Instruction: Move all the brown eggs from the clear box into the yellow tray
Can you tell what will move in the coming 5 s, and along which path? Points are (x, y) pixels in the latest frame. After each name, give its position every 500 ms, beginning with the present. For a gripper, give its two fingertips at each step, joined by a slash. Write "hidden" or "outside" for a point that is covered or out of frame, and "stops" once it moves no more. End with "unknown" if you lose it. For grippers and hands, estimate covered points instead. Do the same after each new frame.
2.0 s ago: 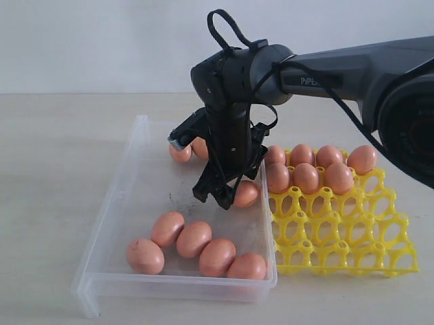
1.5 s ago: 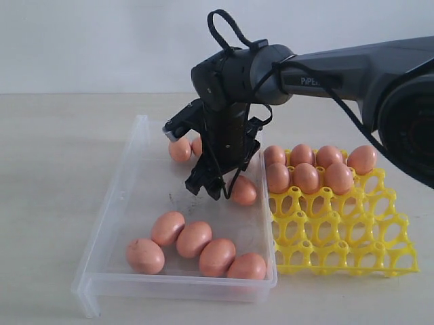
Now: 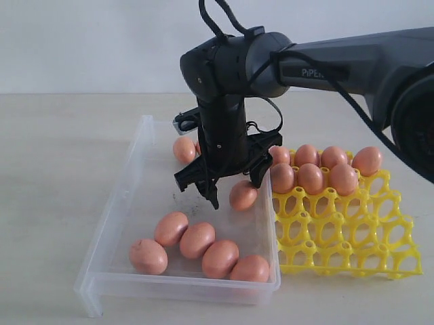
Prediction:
brown egg: (243, 196) (240, 200) (237, 203) (233, 207) (227, 196) (216, 165) hidden hidden (328, 117) (345, 127) (373, 143)
brown egg: hidden hidden hidden (246, 154) (249, 162) (241, 175) (248, 178) stops
robot's right gripper: (218, 203)/(254, 185) (214, 206)/(252, 191) (215, 219)/(252, 204) (221, 218)/(244, 206) (214, 206)/(236, 193) (201, 171)/(223, 159) (197, 154)/(220, 142) (194, 146)/(218, 133) (269, 125)/(296, 116) (336, 136)/(365, 127) (345, 149)/(374, 140)

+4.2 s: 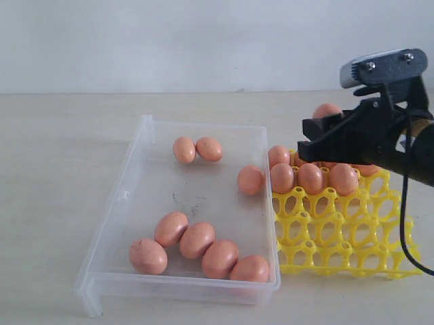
brown egg: (328, 117) (356, 133) (384, 150) (383, 161) (376, 163) (374, 164) (374, 167) (374, 181) stops
robot's right gripper: (306, 128)/(334, 120) (342, 136)/(373, 126) (363, 153)/(392, 148) (369, 164)/(394, 164) (354, 164)/(376, 162) (354, 166)/(376, 162) (352, 169)/(376, 164) (352, 155)/(376, 150) (263, 113)/(263, 113) (188, 106)/(188, 106) (325, 30)/(325, 30)

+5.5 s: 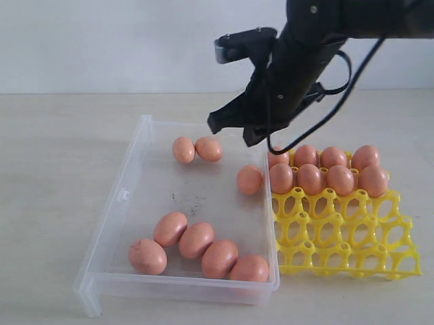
brown egg: (250, 179) (250, 179) (250, 179) (226, 170) (222, 168) (224, 169) (223, 152) (246, 134) (304, 155) (298, 164) (292, 177)
brown egg: (184, 150) (184, 150) (184, 150) (184, 150) (184, 150) (184, 150) (183, 151) (194, 163) (215, 194) (220, 215) (233, 219)
brown egg: (209, 149) (209, 149) (209, 149) (209, 149) (209, 149) (208, 149) (208, 150) (223, 155) (251, 164) stops
robot's right gripper: (251, 137)/(251, 137) (213, 168)/(244, 163) (222, 182)/(253, 176) (222, 183)/(251, 176) (214, 167)/(236, 152) (213, 184)/(228, 164) (210, 177)/(224, 163) (224, 105)/(247, 92) (282, 164)/(308, 148) (276, 170)/(302, 157) (273, 188)/(298, 177)

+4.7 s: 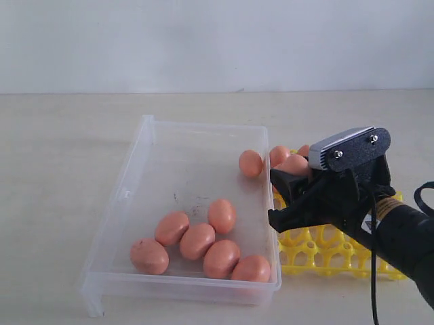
brown egg: (294, 169) (290, 182) (285, 186) (281, 181) (286, 179) hidden hidden (293, 202) stops
brown egg: (222, 216) (240, 221) (250, 223) (248, 221) (254, 219) stops
brown egg: (149, 257) (149, 257) (148, 256) (148, 253) (154, 252) stops
brown egg: (197, 242) (198, 241) (197, 239) (196, 236) (202, 234) stops
brown egg: (222, 259) (222, 259) (220, 257) (220, 253) (226, 250) stops
brown egg: (251, 272) (251, 272) (250, 270) (250, 266) (256, 262) stops
robot's right gripper: (274, 174)/(299, 163) (273, 194)/(298, 184) (264, 191)/(287, 180) (264, 185)/(288, 177) (269, 183)/(294, 176) (274, 180)/(299, 175) (271, 182)/(301, 176) (265, 145)/(298, 135) (206, 138)/(239, 122) (164, 210)/(196, 198) (157, 219)/(190, 210)

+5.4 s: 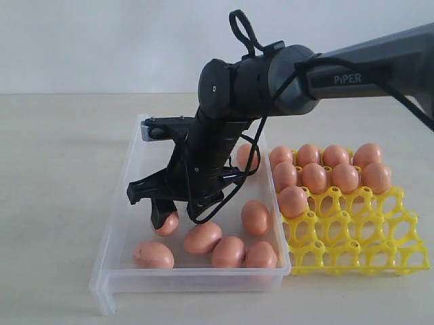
brown egg: (165, 221) (176, 221) (177, 223) (176, 226) (240, 199) (303, 171) (337, 162) (325, 179) (319, 182) hidden (323, 202)
brown egg: (154, 257) (157, 253) (160, 249) (157, 261) (157, 263) stops
robot's right gripper: (157, 224)/(189, 216) (152, 213)/(182, 203) (158, 222)/(188, 211) (157, 233)/(180, 222) (160, 152)/(184, 139) (279, 143)/(306, 133) (317, 163)/(345, 153) (306, 177)/(332, 170) (301, 184)/(326, 177) (300, 186)/(329, 178) (299, 172)/(332, 164)

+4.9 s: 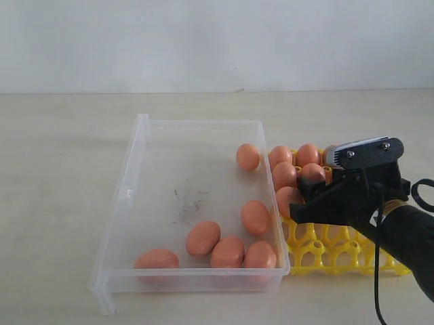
brown egg: (157, 265) (157, 265) (157, 265) (157, 265) (157, 265) (158, 263) (166, 253) (174, 242) (180, 240) stops
brown egg: (203, 238) (203, 238) (203, 238) (203, 239) (201, 240) (201, 240) (208, 235) (214, 231) (218, 228) stops
robot's right gripper: (299, 182)/(332, 174) (289, 160)/(324, 150) (224, 148)/(254, 134) (191, 216)/(212, 201) (178, 245)/(216, 225) (172, 249)/(214, 238) (181, 237)/(219, 223) (197, 232)/(220, 217) (201, 230)/(222, 213) (203, 241)/(225, 222) (194, 228)/(216, 209)

